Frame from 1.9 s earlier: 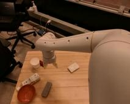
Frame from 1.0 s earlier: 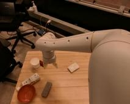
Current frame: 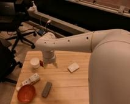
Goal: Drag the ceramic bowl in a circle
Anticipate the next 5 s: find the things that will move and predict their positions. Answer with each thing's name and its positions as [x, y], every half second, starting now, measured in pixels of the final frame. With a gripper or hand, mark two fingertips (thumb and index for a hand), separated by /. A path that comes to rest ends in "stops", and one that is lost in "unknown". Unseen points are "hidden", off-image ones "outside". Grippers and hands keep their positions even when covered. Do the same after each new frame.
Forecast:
red ceramic bowl: [26, 94] [26, 94] [26, 94] [26, 94] [26, 94] [26, 94] [26, 94] [25, 91] [23, 87] [26, 81] [39, 75]
white labelled bottle: [29, 81] [29, 81] [29, 81] [29, 81] [29, 81] [29, 81] [29, 81] [29, 80] [29, 77] [30, 72] [31, 69]
robot's right gripper: [46, 68]/[58, 67] [46, 68]/[58, 67] [40, 70]/[53, 67] [30, 79]/[43, 72] [26, 86]/[38, 77] [27, 90]/[38, 80] [29, 90]/[36, 83] [31, 85]/[32, 84] [30, 81]/[31, 81] [33, 78]/[34, 77] [45, 74]/[45, 74]

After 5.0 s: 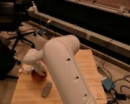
red ceramic bowl: [39, 75] [42, 78] [37, 84] [35, 93] [29, 92] [20, 94] [18, 88] [26, 78] [36, 76] [36, 85] [29, 93]
black office chair: [5, 61] [5, 61] [4, 61] [2, 63] [2, 63] [1, 63] [1, 62] [2, 61] [4, 59] [5, 58] [5, 58]
robot's right gripper: [45, 74]/[45, 74] [48, 76]/[49, 76] [43, 79]/[44, 78] [41, 85]/[41, 84] [34, 84]/[35, 84] [25, 86]/[26, 85] [22, 82]/[23, 81] [31, 73]/[32, 72] [43, 71]/[43, 70] [42, 79]/[42, 78] [35, 87]/[36, 86]

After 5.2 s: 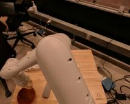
red ceramic bowl: [26, 96] [18, 93] [20, 87] [28, 79] [36, 78] [37, 87] [30, 95] [18, 97] [15, 90] [22, 81] [34, 80]
human hand: [0, 19]/[2, 17] [0, 19]/[3, 17] [0, 18]/[2, 16] [0, 17]/[2, 15] [0, 17]/[1, 14] [0, 16]/[2, 14] [0, 17]/[3, 14] [3, 18]/[6, 15] [2, 19]/[4, 17] [0, 20]/[1, 18] [0, 20]/[1, 18]
robot's right gripper: [31, 88]/[32, 87] [22, 88]/[22, 87] [22, 80]/[22, 79] [33, 74]/[33, 73] [43, 73]/[44, 72] [43, 81]/[44, 80] [36, 87]/[36, 86] [22, 91]/[22, 90] [18, 84]/[18, 84] [29, 76]/[30, 75] [44, 73]/[44, 72]

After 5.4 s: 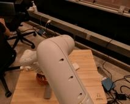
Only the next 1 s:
red ceramic bowl: [43, 79] [42, 80] [42, 84]
gray rectangular eraser: [48, 91] [48, 91] [50, 93]
robot's right gripper: [47, 74]/[47, 74] [44, 79]/[44, 78] [39, 82]/[39, 81]

